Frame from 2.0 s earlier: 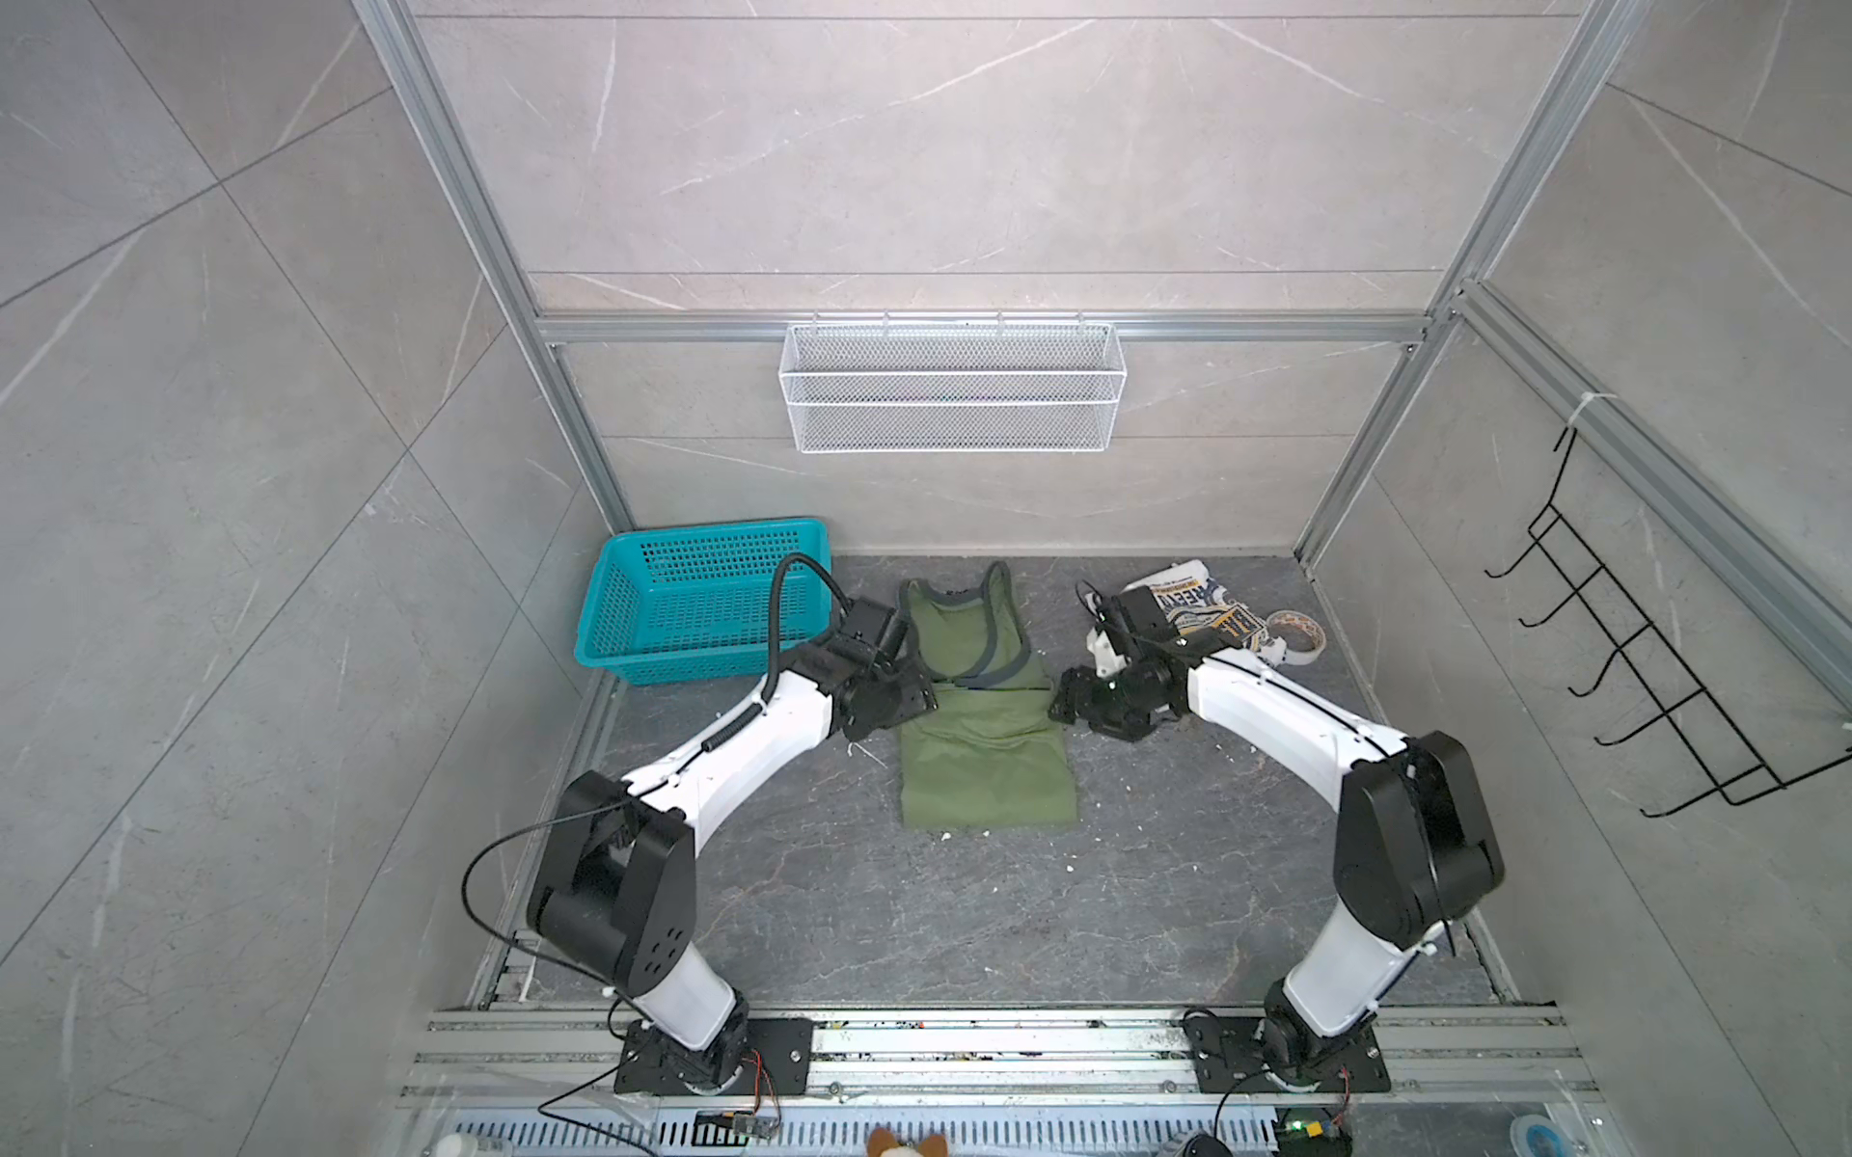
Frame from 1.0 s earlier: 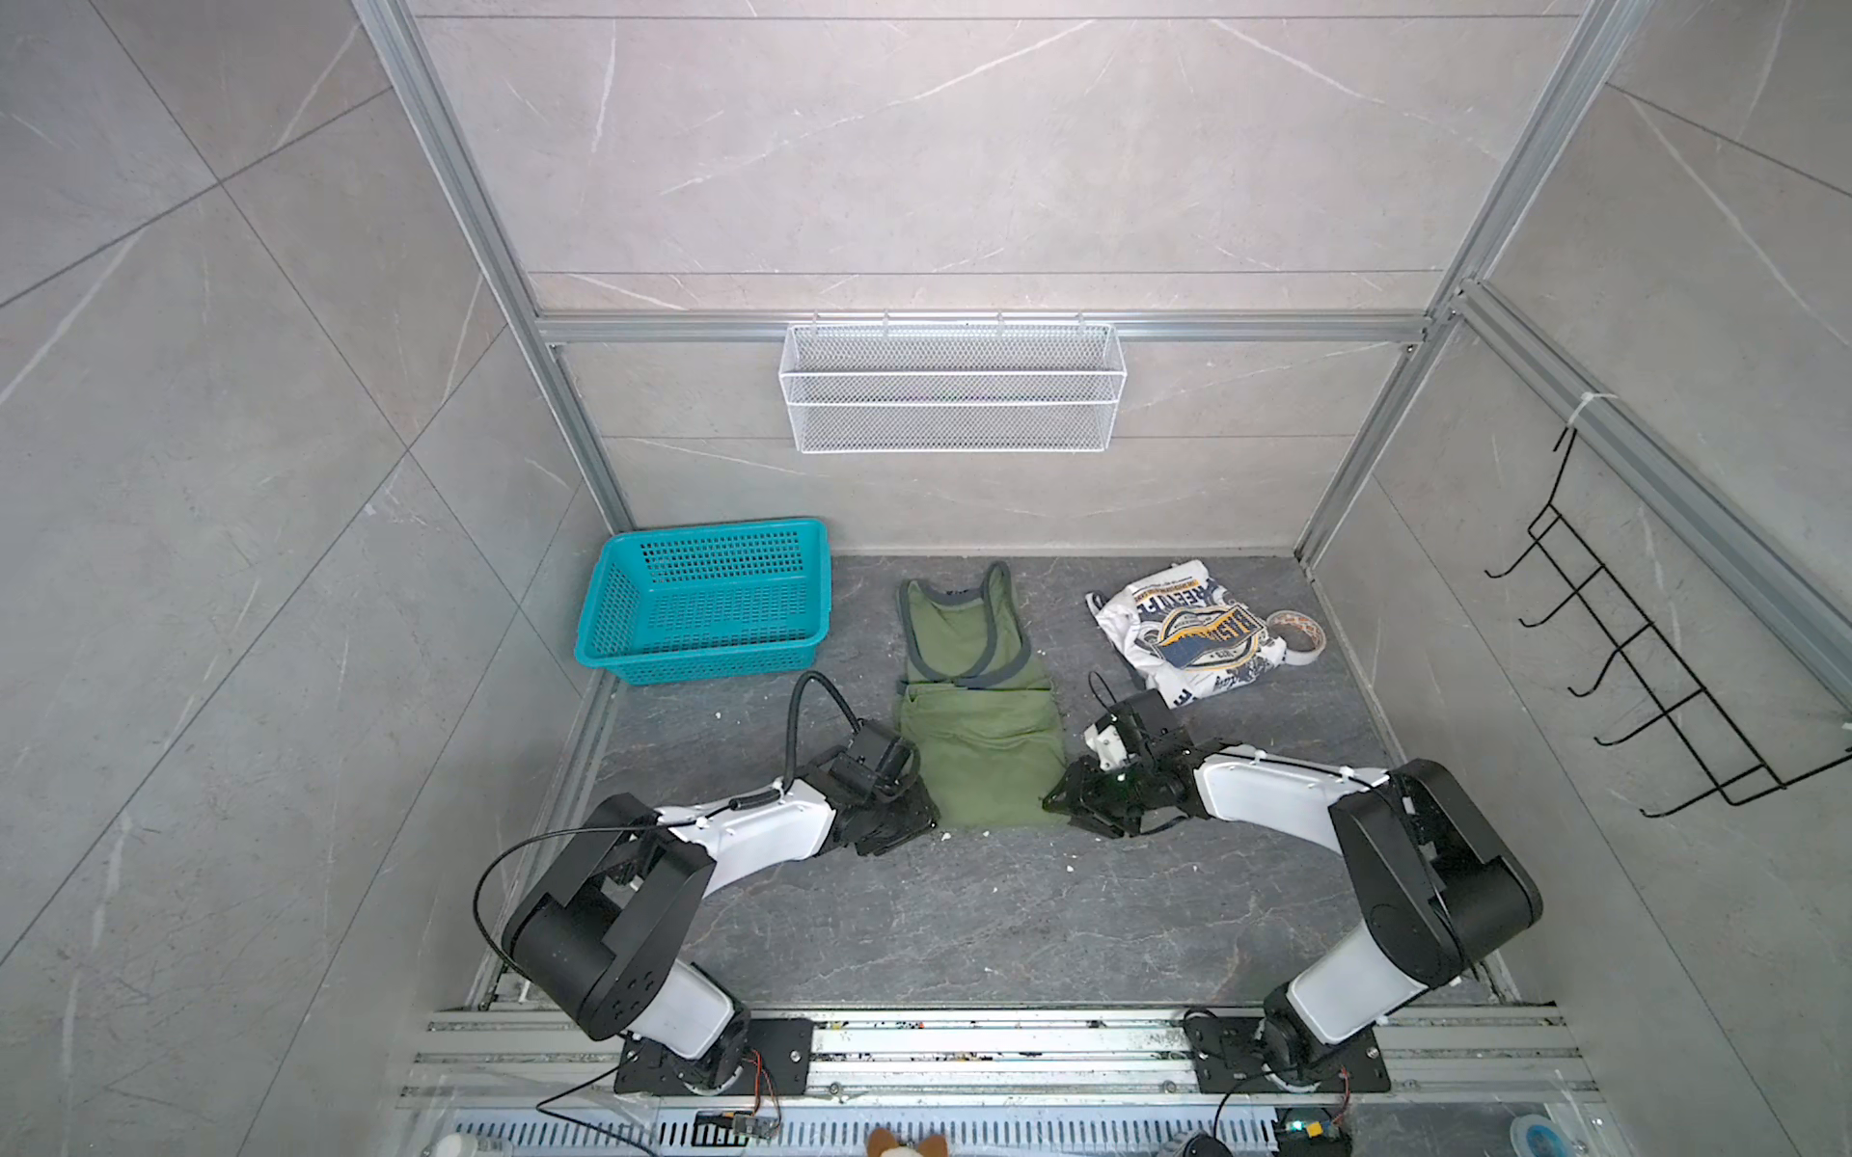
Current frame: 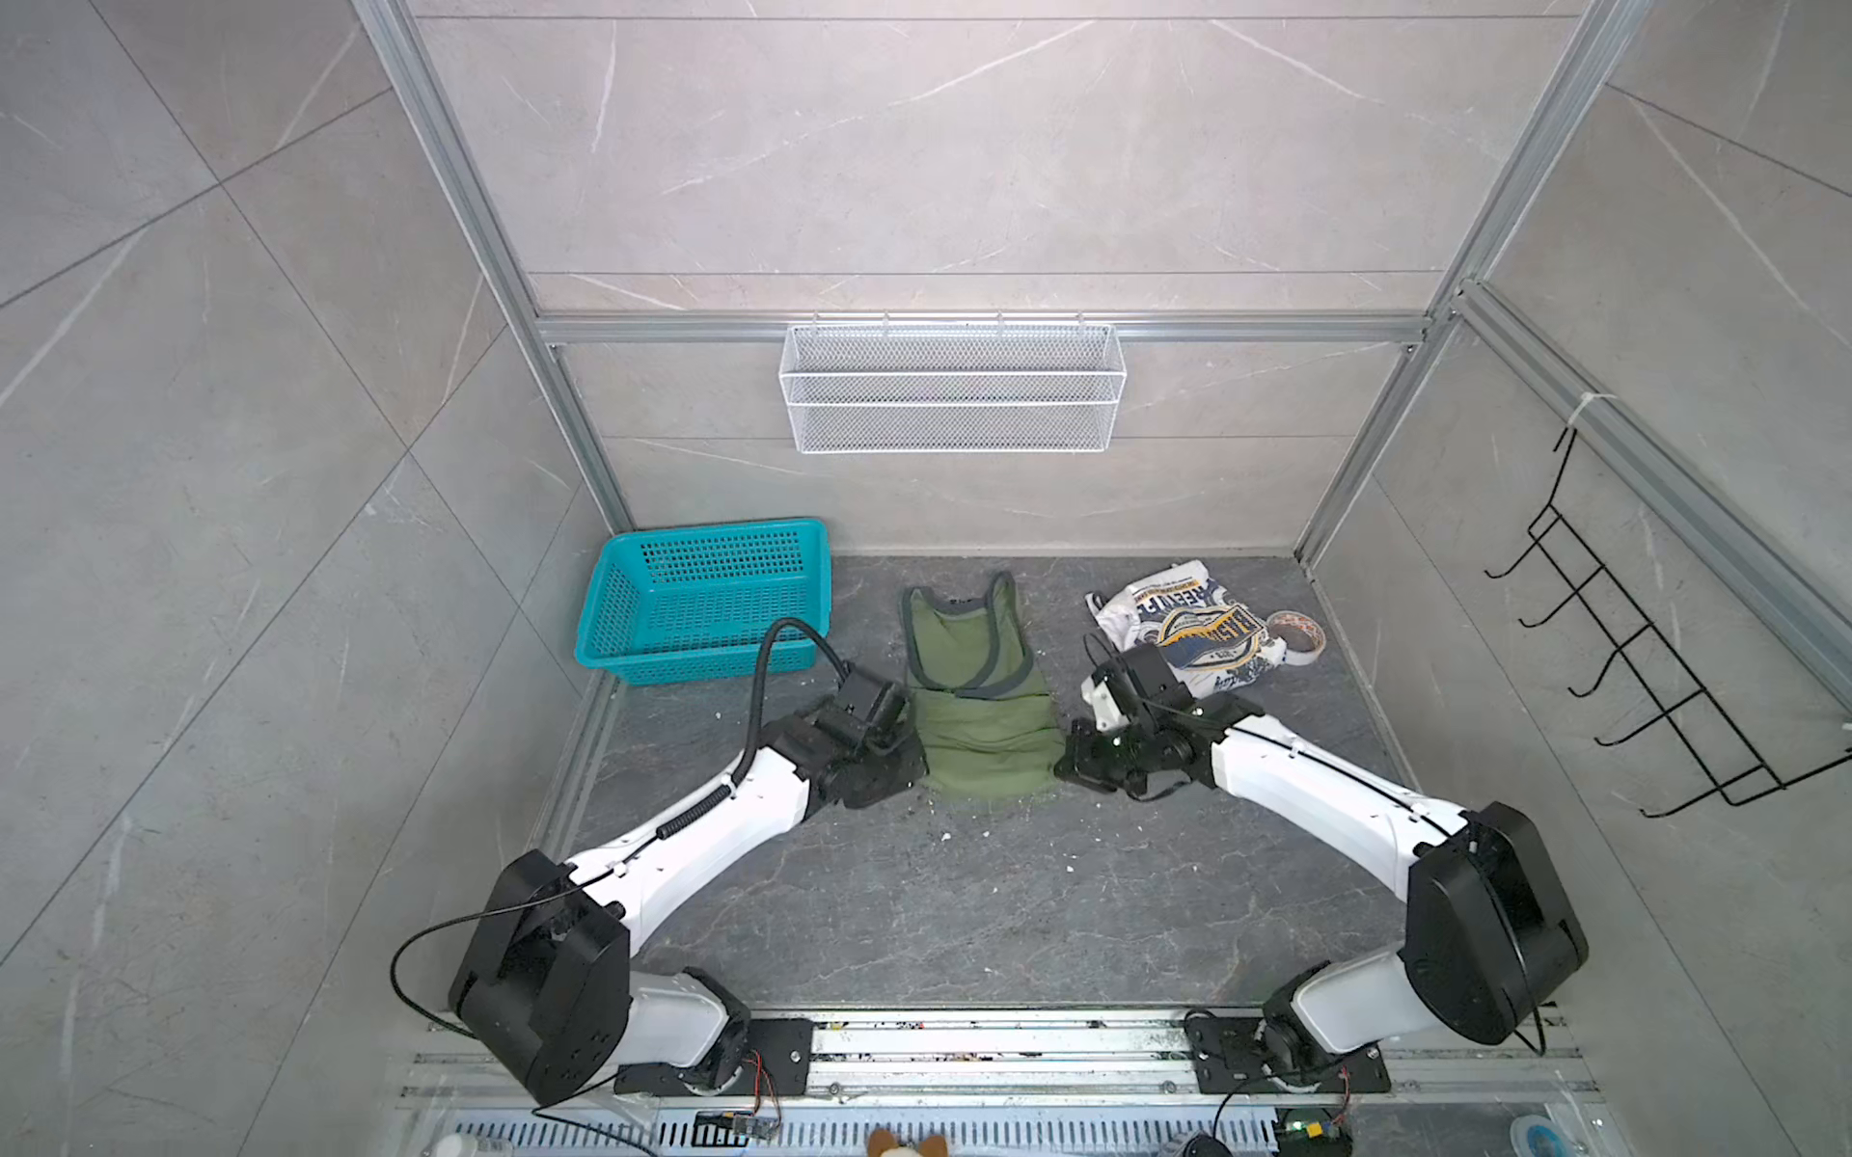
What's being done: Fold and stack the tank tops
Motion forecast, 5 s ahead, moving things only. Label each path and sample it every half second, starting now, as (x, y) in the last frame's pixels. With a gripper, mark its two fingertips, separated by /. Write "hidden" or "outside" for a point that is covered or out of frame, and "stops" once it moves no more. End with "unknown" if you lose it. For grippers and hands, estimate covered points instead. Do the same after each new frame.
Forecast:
green printed tank top: (978, 691) (974, 657) (970, 638) (967, 631) (967, 631) (967, 630) (973, 627) (1019, 613) (1104, 576) (1147, 559) (1173, 589)
robot's left gripper: (908, 764)/(908, 764) (903, 615)/(903, 615) (902, 564)/(909, 559) (880, 571)/(921, 549) (887, 620)/(938, 599) (890, 641)/(937, 622) (927, 638)/(941, 632) (987, 619)/(992, 617) (1096, 564)/(1101, 562) (1130, 547)/(1135, 546) (1166, 596)/(1171, 595)
robot's right gripper: (1058, 772)/(1059, 772) (1033, 619)/(1034, 620) (1015, 566)/(1017, 566) (1007, 571)/(1043, 581) (1006, 607)/(1056, 624) (998, 629)/(1036, 644) (1003, 642)/(1012, 646) (1058, 595)/(1063, 596) (1155, 570)/(1160, 571) (1181, 530)/(1187, 531) (1200, 556)/(1205, 556)

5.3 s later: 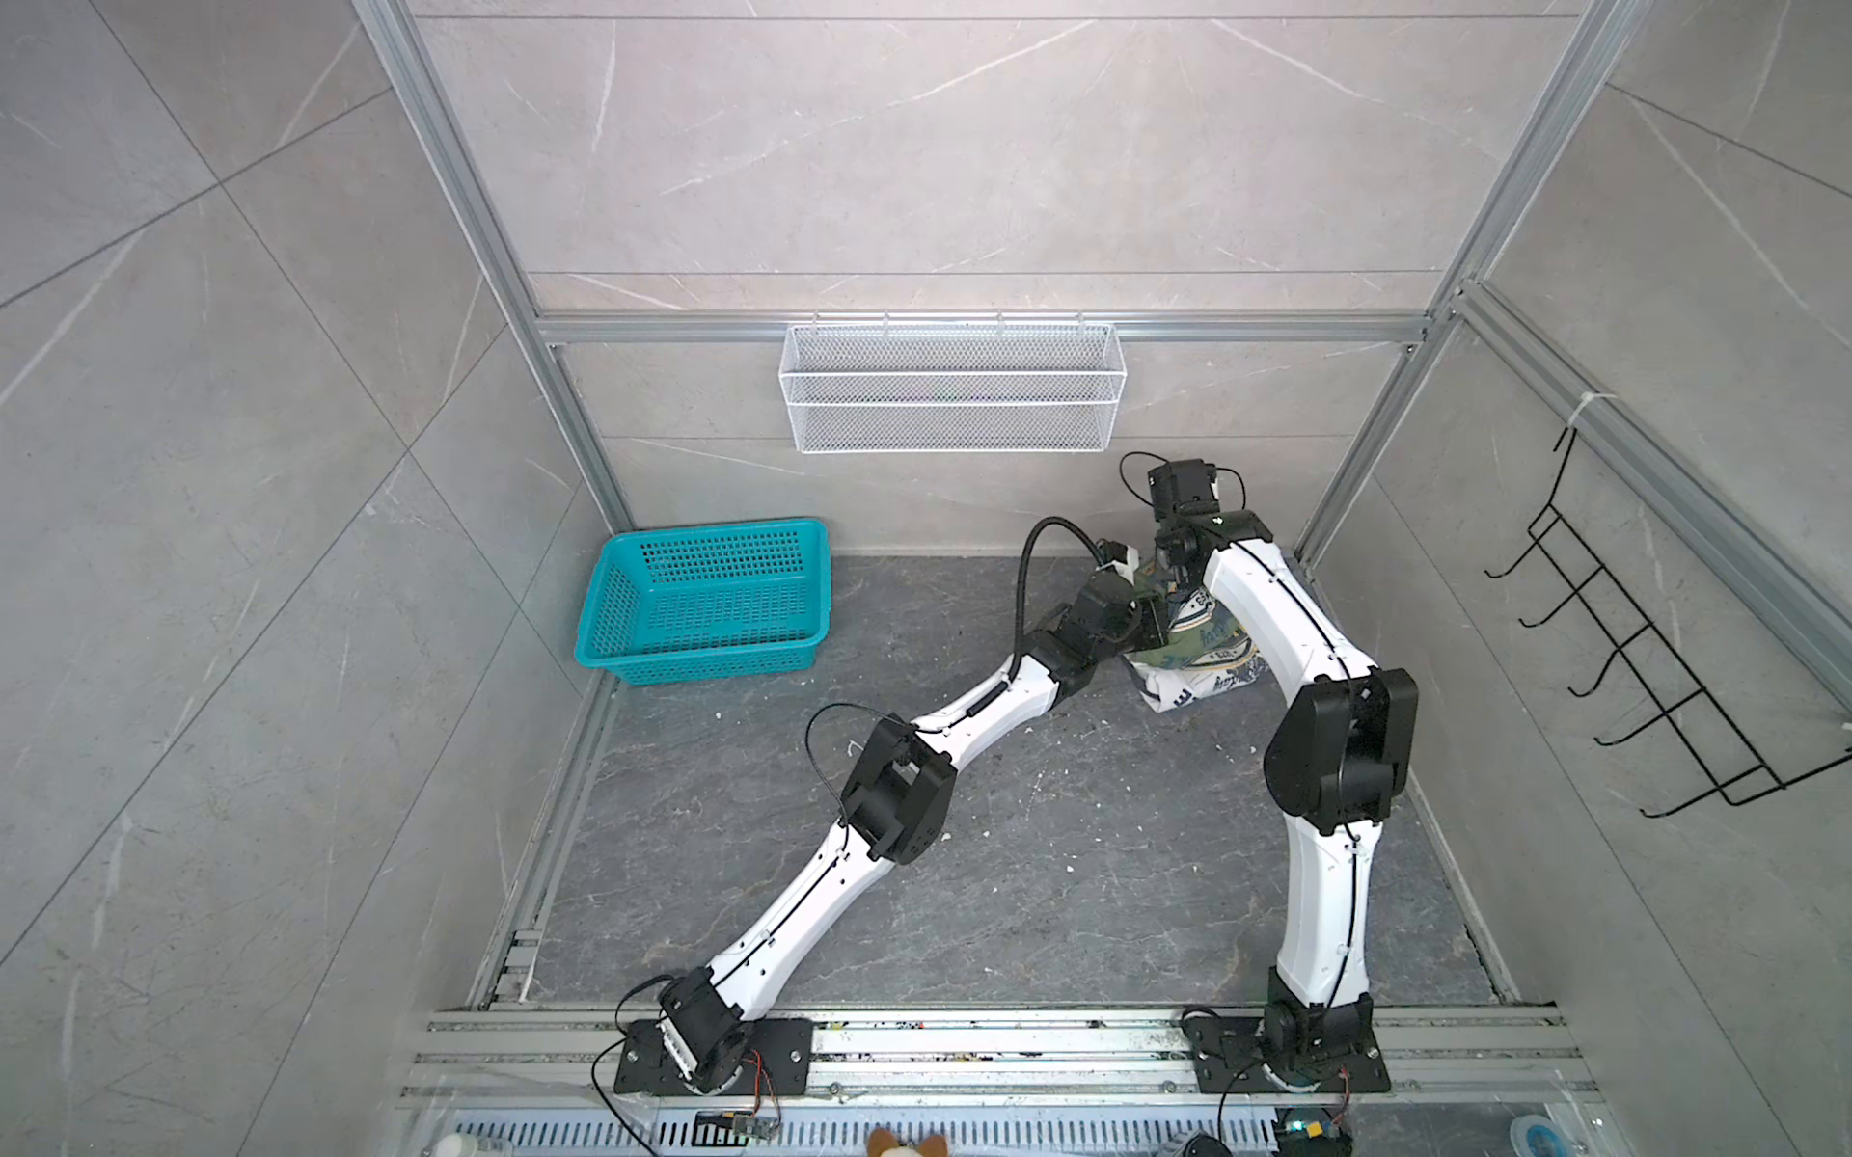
green printed tank top: (1186, 610) (1175, 613) (1173, 618) (1174, 619) (1181, 621) (1187, 622) (1176, 626) (1143, 637) (1109, 649) stops
white printed tank top: (1186, 633) (1186, 633) (1186, 633) (1186, 633) (1189, 636) (1193, 638) (1183, 644) (1152, 656) (1120, 669) stops
robot's left gripper: (1183, 605)/(1188, 604) (1174, 606)/(1178, 606) (1170, 613)/(1175, 612) (1167, 612)/(1172, 612) (1170, 616)/(1175, 615) (1145, 642)/(1183, 638) (1135, 628)/(1175, 620) (1145, 681)/(1165, 677) (1034, 679)/(1051, 676) (1049, 575)/(1082, 570) (1050, 600)/(1073, 596)
robot's right gripper: (1203, 558)/(1210, 558) (1176, 554)/(1184, 554) (1174, 562)/(1183, 561) (1179, 572)/(1188, 571) (1212, 600)/(1222, 600) (1226, 602)/(1276, 616) (1254, 609)/(1290, 642) (1241, 631)/(1266, 661) (1161, 673)/(1188, 707) (1165, 659)/(1199, 696) (1178, 670)/(1215, 708)

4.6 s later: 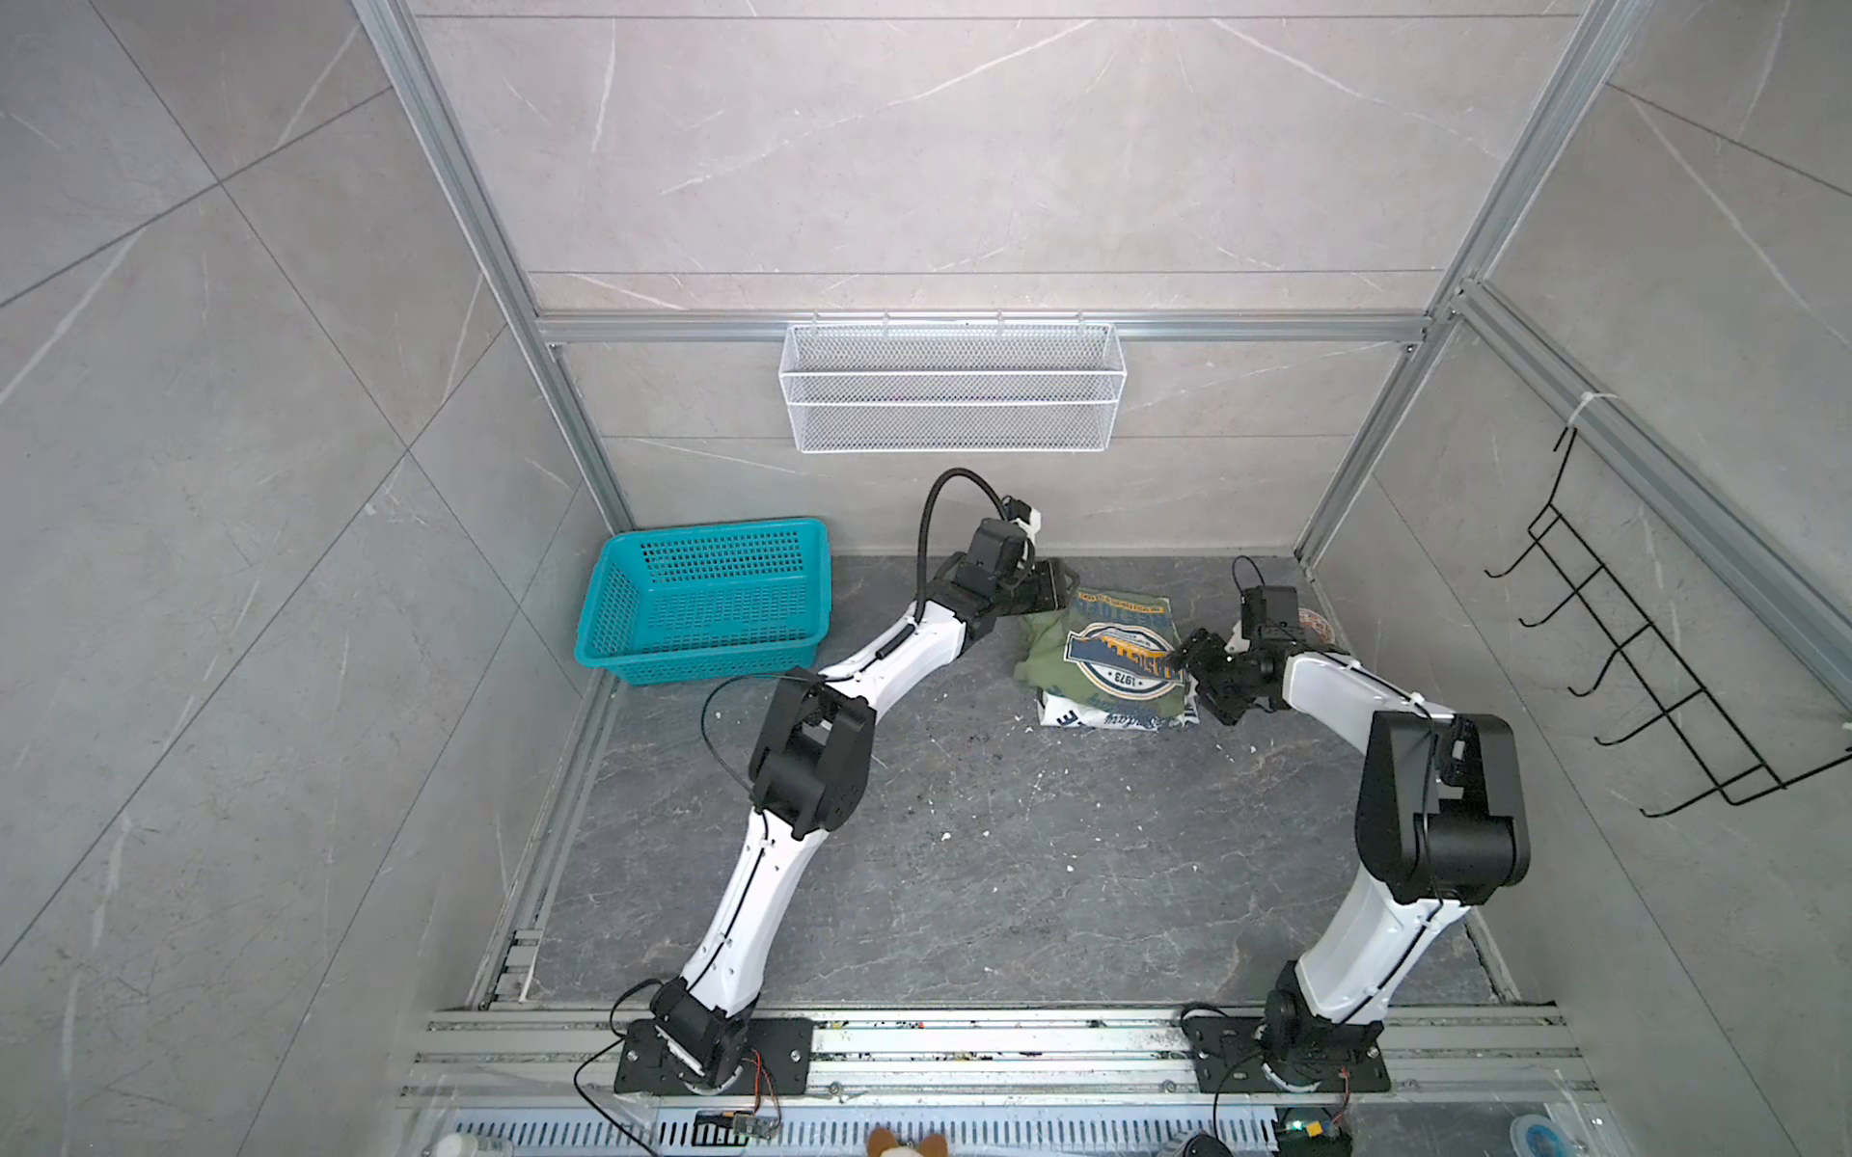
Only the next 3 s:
robot's left gripper: (1059, 575)/(1086, 572) (1031, 591)/(1063, 586) (892, 612)/(960, 613) (709, 732)/(781, 728) (680, 740)/(750, 726) (681, 735)/(751, 721) unknown
robot's right gripper: (1165, 661)/(1199, 697) (1190, 672)/(1231, 711) (1213, 677)/(1280, 706) (1167, 716)/(1238, 718) stops

